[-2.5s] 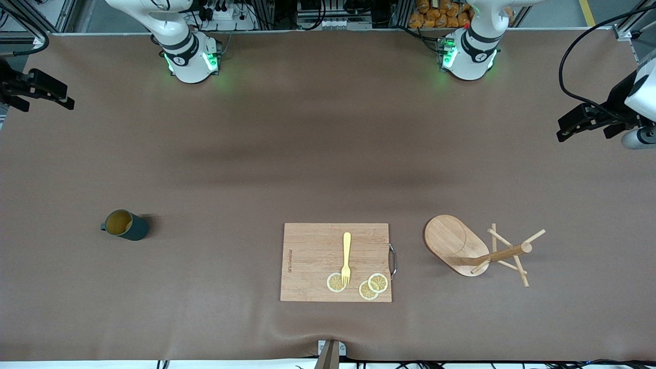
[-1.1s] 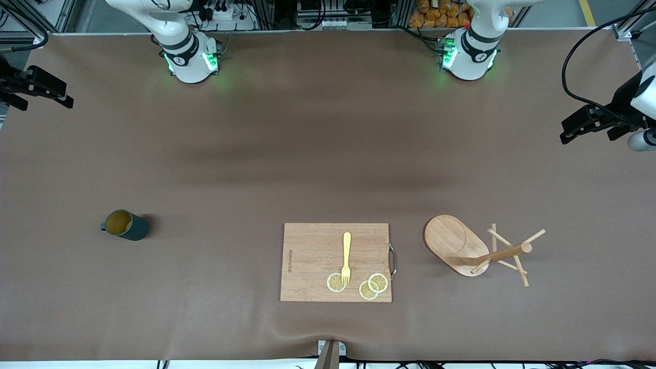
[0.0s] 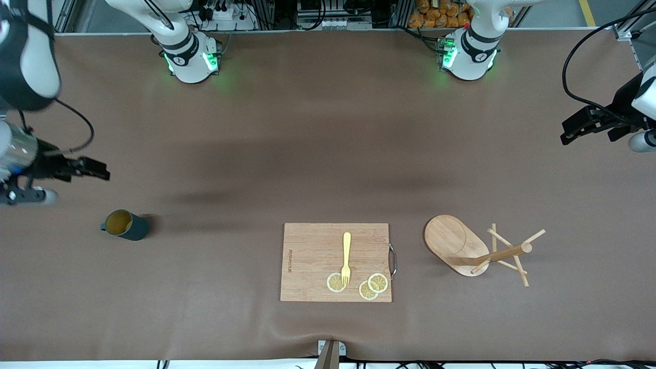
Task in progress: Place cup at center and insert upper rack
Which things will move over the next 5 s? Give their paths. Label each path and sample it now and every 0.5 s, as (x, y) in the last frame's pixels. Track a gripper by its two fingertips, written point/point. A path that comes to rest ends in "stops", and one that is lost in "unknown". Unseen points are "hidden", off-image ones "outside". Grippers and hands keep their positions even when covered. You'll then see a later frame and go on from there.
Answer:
dark teal cup: (126, 224) (126, 224) (126, 224) (126, 224) (127, 224) (129, 224) (157, 220) (230, 203) hidden hidden (334, 149)
robot's right gripper: (71, 178)/(106, 177) (107, 212)/(137, 211) (117, 217)/(145, 217) (118, 225)/(146, 224) (124, 225)/(141, 224) (134, 221)/(136, 221) (164, 220)/(166, 220) (241, 201)/(242, 201) (299, 169)/(300, 170) (336, 150)/(337, 150) (345, 149)/(346, 149)

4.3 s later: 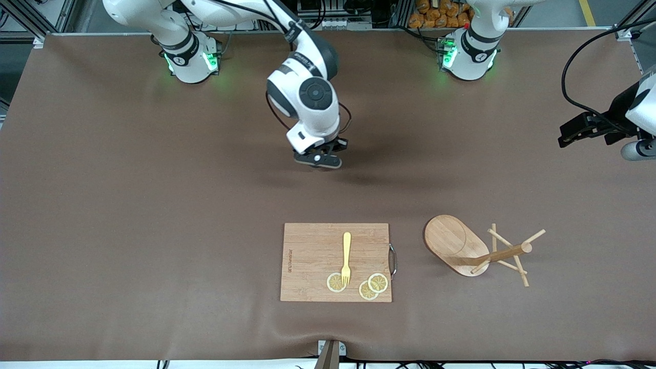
robot's left gripper: (561, 144)/(604, 141) (560, 143)/(603, 140) (562, 136)/(605, 134) (569, 137)/(612, 133) (568, 137)/(611, 134) (544, 139)/(584, 135) (464, 150)/(500, 138) (384, 161)/(417, 146) (319, 156)/(352, 145) (284, 147)/(316, 138) (274, 143)/(302, 134)
robot's right gripper: (326, 152)/(327, 152) (345, 147)/(347, 147) (342, 154)/(343, 154) (339, 155)/(343, 156) (335, 154)/(358, 161) (304, 146)/(335, 156) (169, 120)/(209, 126) (52, 127)/(96, 124) (10, 130)/(54, 126) (12, 132)/(56, 127) (12, 124)/(56, 120)

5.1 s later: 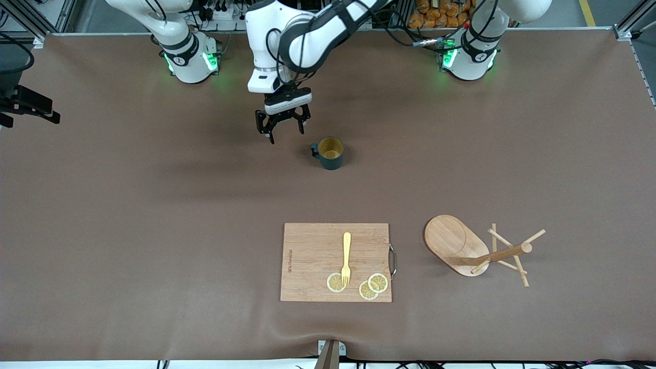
robot's left gripper: (273, 141)/(300, 132) (273, 134)/(297, 123) (287, 139)/(305, 124) (296, 153)/(310, 134) (298, 157)/(308, 138) (306, 161)/(312, 143) (311, 158)/(316, 144) (312, 156)/(315, 147) (313, 154)/(314, 149) (308, 155)/(310, 150) (303, 155)/(304, 150)
robot's right gripper: (13, 123)/(57, 119) (17, 123)/(61, 119) (31, 125)/(72, 119) (36, 126)/(76, 119) (34, 127)/(75, 121) (25, 126)/(68, 124) stops

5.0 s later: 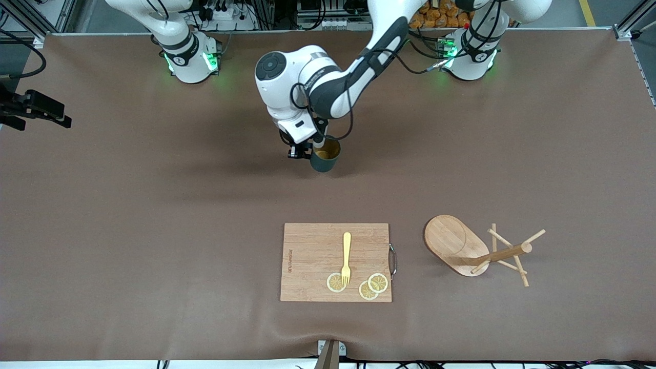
dark teal cup: (325, 155) (333, 154) (360, 164) (386, 173) (411, 183) (432, 193) (452, 203) (458, 208) (462, 214) (467, 217) (470, 221)
robot's left gripper: (303, 155)/(304, 150) (307, 152)/(309, 146) (324, 159)/(326, 151) (351, 166)/(353, 158) (393, 175)/(395, 167) (422, 182)/(425, 174) (441, 192)/(443, 184) (451, 195)/(453, 188) (459, 204)/(460, 196) (464, 208)/(465, 201) (468, 213)/(469, 205)

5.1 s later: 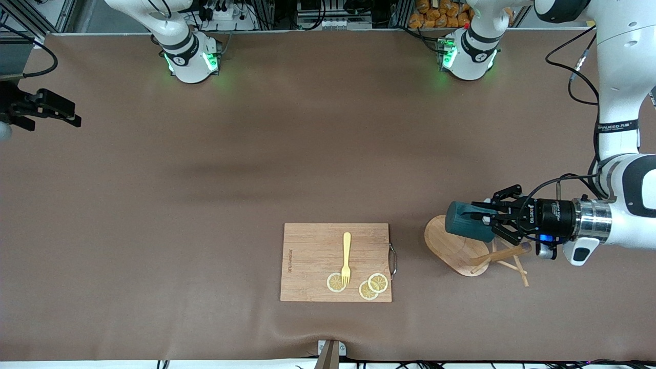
dark teal cup: (470, 221) (473, 223) (475, 225) (478, 227) (480, 228) (485, 228) (488, 229) (491, 230) stops
robot's left gripper: (470, 214)/(470, 206) (475, 217)/(475, 208) (478, 220)/(478, 211) (480, 222)/(480, 213) (483, 223)/(483, 215) (490, 223)/(489, 214) (494, 223)/(493, 215) (497, 224)/(496, 216) (498, 225)/(497, 217) (497, 226)/(496, 218) (501, 229)/(500, 221)

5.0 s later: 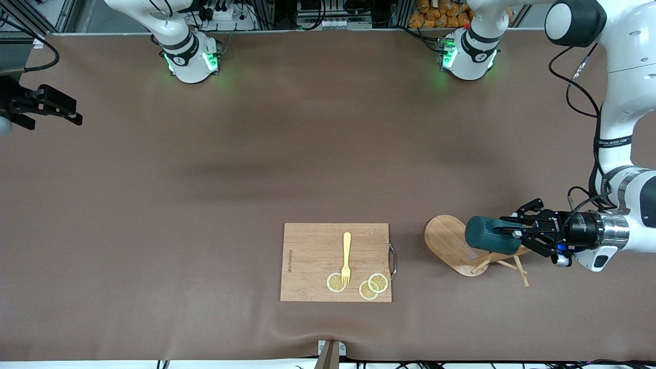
robot's left gripper: (501, 229)/(500, 221) (499, 230)/(498, 222) (498, 231)/(497, 223) (500, 233)/(497, 221) (505, 240)/(500, 213) (516, 244)/(508, 208) (539, 239)/(527, 199) (565, 218)/(551, 178) (553, 181)/(550, 147) (524, 154)/(543, 130) (512, 147)/(547, 130)
robot's right gripper: (35, 125)/(79, 121) (35, 125)/(79, 121) (35, 125)/(79, 121) (35, 125)/(79, 121) (35, 125)/(79, 121) (37, 125)/(81, 120) (37, 125)/(81, 121) (33, 125)/(77, 121) (23, 126)/(67, 124) (26, 131)/(69, 129) (31, 132)/(74, 130)

